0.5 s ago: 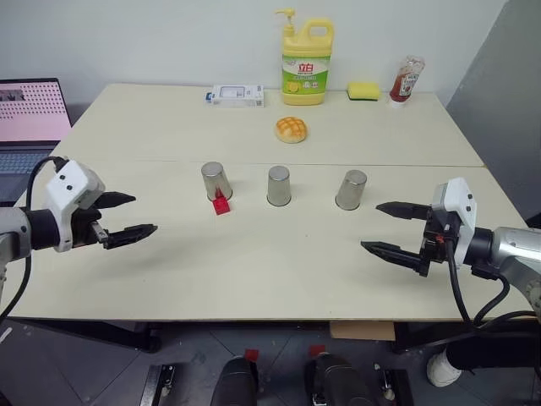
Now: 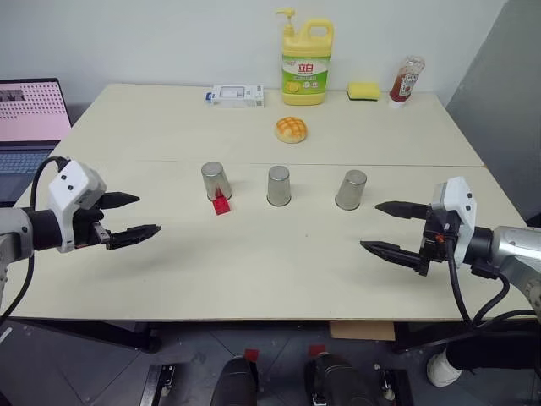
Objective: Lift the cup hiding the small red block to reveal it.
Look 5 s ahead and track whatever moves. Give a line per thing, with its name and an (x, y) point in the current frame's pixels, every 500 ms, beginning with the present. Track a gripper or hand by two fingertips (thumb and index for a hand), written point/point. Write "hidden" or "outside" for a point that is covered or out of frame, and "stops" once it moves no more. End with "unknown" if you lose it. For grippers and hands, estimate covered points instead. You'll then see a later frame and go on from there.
small red block: (221, 206) (221, 206) (221, 206) (221, 206) hidden hidden hidden hidden hidden hidden (271, 190)
metal cup: (216, 181) (216, 181) (216, 181) (219, 178) (232, 164) (262, 170) (270, 184) (270, 184) (271, 182) (271, 168) (287, 164)
metal cup: (279, 186) (279, 186) (279, 186) (276, 187) (260, 191) (219, 189) (199, 182) stops
left gripper: (140, 198)/(161, 228) (140, 199)/(161, 228) (140, 199)/(161, 228) (140, 200)/(161, 228) (140, 200)/(161, 228) (140, 199)/(161, 228) (146, 197)/(167, 226) (159, 195)/(178, 226) (173, 195)/(189, 227) (177, 193)/(194, 226) (183, 193)/(200, 226)
right gripper: (375, 206)/(359, 243) (375, 206)/(359, 243) (374, 206)/(359, 243) (374, 206)/(358, 243) (374, 206)/(358, 242) (374, 206)/(358, 241) (358, 199)/(342, 234) (297, 168)/(277, 195) (273, 169)/(253, 179) (274, 156)/(257, 167) (292, 154)/(276, 165)
hand on the right: outside outside outside (233, 173)/(206, 161) (241, 165)/(219, 154) (286, 167)/(267, 159) (359, 151)/(345, 144) outside outside outside outside
hand on the left: outside outside outside outside outside (236, 166)/(218, 177) (275, 96)/(257, 103) outside outside outside outside

